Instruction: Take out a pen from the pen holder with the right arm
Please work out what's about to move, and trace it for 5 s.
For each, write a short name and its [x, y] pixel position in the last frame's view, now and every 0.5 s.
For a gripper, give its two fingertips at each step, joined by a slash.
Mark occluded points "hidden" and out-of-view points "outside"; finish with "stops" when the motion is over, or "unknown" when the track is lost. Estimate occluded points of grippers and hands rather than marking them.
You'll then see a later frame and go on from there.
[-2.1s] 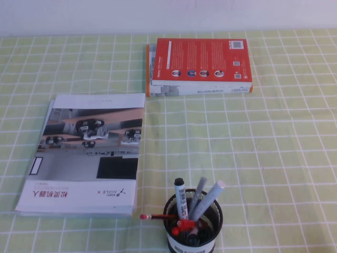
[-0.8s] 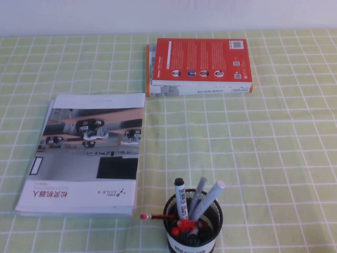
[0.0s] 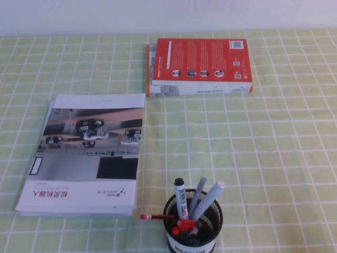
black robot gripper: outside outside outside [302, 140]/[310, 135] [229, 148]/[240, 141] [232, 172]/[261, 157] [210, 164]/[239, 150] [198, 180]/[225, 163] [204, 176]/[221, 166] [204, 179]/[220, 170] [203, 181]/[218, 173]

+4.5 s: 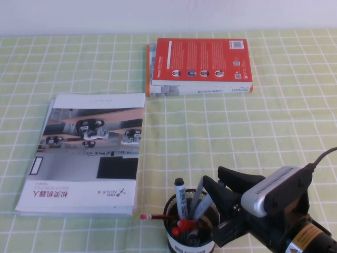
light grey pen: [203, 208] [203, 208] [203, 207] [202, 206] [205, 203] [210, 198] [227, 165] [249, 137] [279, 127] [272, 118] [268, 141]
black robot gripper: [204, 179]/[220, 170] [203, 181]/[218, 173] [202, 181]/[215, 174] [201, 179]/[212, 173] [204, 176]/[215, 169] [211, 169]/[222, 162] [227, 134]/[240, 126] [247, 104]/[262, 95] [275, 91]/[289, 83] [274, 79]/[287, 74] [263, 103]/[274, 100]

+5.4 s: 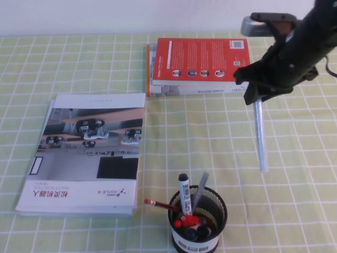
light grey pen: [260, 134] [251, 139] [250, 142] [247, 144] stops
black robot gripper: [249, 102]/[261, 99] [240, 112]/[252, 109] [237, 116]/[251, 113] [239, 97]/[250, 94] [238, 83]/[250, 80] outside outside outside outside outside outside

